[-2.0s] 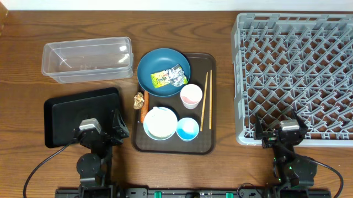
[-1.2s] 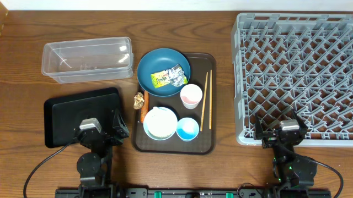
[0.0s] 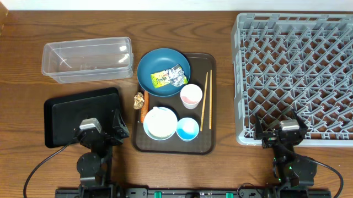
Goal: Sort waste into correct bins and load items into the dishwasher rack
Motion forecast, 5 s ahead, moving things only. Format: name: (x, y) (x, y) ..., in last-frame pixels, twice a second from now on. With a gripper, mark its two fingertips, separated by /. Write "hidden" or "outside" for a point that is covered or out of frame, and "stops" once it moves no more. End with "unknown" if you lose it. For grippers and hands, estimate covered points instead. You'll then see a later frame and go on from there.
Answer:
crumpled white tissue: (159, 117) (159, 117) (159, 117) (159, 117) (159, 117) (159, 117) (159, 117) (160, 117) (153, 101) (124, 57) (120, 59)
robot's left gripper: (91, 116)/(118, 111) (91, 116)/(118, 111) (94, 120)/(120, 115) (103, 107)/(130, 102) (138, 107)/(164, 115) (144, 105)/(168, 110) (149, 108)/(167, 111) (158, 108)/(159, 109) (147, 88)/(148, 88) (110, 42)/(111, 42) (102, 47)/(120, 45)
robot's right gripper: (258, 114)/(290, 110) (258, 114)/(290, 110) (259, 114)/(290, 112) (263, 108)/(295, 107) (260, 107)/(290, 107) stops

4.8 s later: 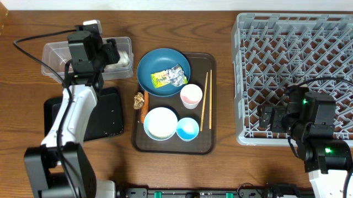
yellow and silver wrapper: (169, 76) (169, 76) (169, 76) (169, 76) (172, 82) (174, 82) (173, 83) (169, 84) (140, 60) (103, 61) (100, 62)
brown mushroom: (138, 101) (138, 101) (138, 101) (136, 101) (128, 101) (126, 101) (126, 101) (126, 101) (126, 101) (126, 101) hidden
robot's left gripper: (99, 44)/(116, 42) (132, 59)/(151, 59) (145, 72)/(163, 74) (148, 79)/(166, 80) (155, 79)/(160, 80) (152, 82)/(163, 83) (157, 86)/(158, 86) (153, 79)/(154, 79) (119, 49)/(120, 49) (69, 46)/(86, 41) (106, 71)/(131, 68)

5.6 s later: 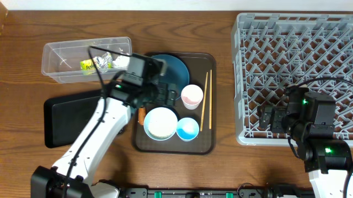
pink cup: (192, 97) (192, 97) (192, 97) (190, 95) (189, 88) (190, 74) (199, 73) (202, 75) (204, 75) (206, 74) (222, 72)
robot's left gripper: (155, 89)/(180, 94) (172, 88)/(193, 93) (182, 92)/(188, 93) (184, 94)/(184, 94) (172, 70)/(172, 70) (175, 69)/(176, 68) (185, 75)/(186, 74) (189, 77)/(189, 77) (190, 79)/(191, 78) (190, 79)/(191, 77) (175, 80)/(179, 78)
robot's right gripper: (260, 108)/(290, 108) (260, 108)/(290, 109) (260, 109)/(290, 109) (260, 109)/(290, 110) (256, 97)/(285, 97) (224, 95)/(233, 80) (207, 98)/(217, 79) (201, 91)/(213, 70) (197, 88)/(205, 71) (198, 86)/(205, 72) (210, 80)/(220, 71)

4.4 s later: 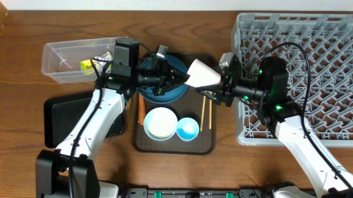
pink cup: (203, 75) (218, 72) (250, 69) (318, 80) (323, 91) (328, 101) (332, 109) stops
light blue cup: (188, 129) (188, 129) (188, 129) (188, 129) (188, 129) (188, 129) (188, 129) (188, 129) (188, 129) (189, 115) (193, 90)
robot's left gripper: (190, 79)/(190, 78) (182, 78)/(185, 76) (145, 83)/(150, 82) (127, 88)/(133, 87) (126, 90)/(133, 89) (126, 91)/(133, 90) (123, 103)/(135, 100) (151, 114)/(164, 113) (172, 125)/(181, 127) (178, 124)/(178, 124) (181, 107)/(182, 107)
robot's right gripper: (198, 86)/(204, 73) (205, 81)/(214, 71) (249, 77)/(261, 75) (311, 89)/(327, 97) (335, 108)/(349, 119) (329, 94)/(351, 114) (311, 74)/(333, 89) (262, 84)/(287, 87) (263, 86)/(289, 89) (263, 88)/(289, 91) (267, 84)/(295, 86)

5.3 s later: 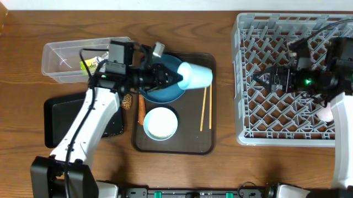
light blue cup: (195, 76) (197, 75) (197, 74) (197, 76) (246, 78) (307, 80) (347, 88) (352, 96) (352, 92) (347, 93) (344, 94)
robot's left gripper: (182, 78)/(183, 78) (185, 78)/(185, 77) (185, 78)/(185, 78) (185, 78)/(185, 78) (168, 87)/(173, 85) (136, 86)/(142, 84) (134, 89)/(140, 88) stops
robot's right gripper: (254, 75)/(275, 73) (219, 77)/(225, 66) (198, 86)/(199, 67) (194, 84)/(195, 73) (207, 79)/(215, 72) (292, 62)/(307, 66) outside outside outside (352, 83)/outside (345, 69)/outside

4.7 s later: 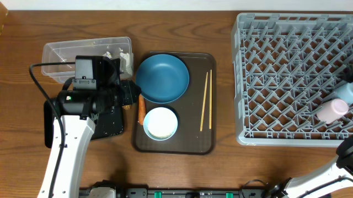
dark blue plate: (162, 79) (162, 79) (162, 79) (162, 79) (162, 79) (161, 80) (165, 76) (193, 54) (245, 30) (303, 26) (310, 34)
robot's left gripper: (134, 91)/(140, 90) (132, 91)/(142, 90) (120, 95)/(132, 93) (107, 103)/(123, 100) (88, 111)/(105, 103) stops
robot's right gripper: (349, 76)/outside (349, 62)/outside (279, 54)/(304, 59) (197, 59)/(221, 50) (177, 65)/(198, 56) (178, 77)/(192, 73) (182, 75)/(182, 75) (209, 49)/(209, 49) (295, 17)/(295, 17) outside outside

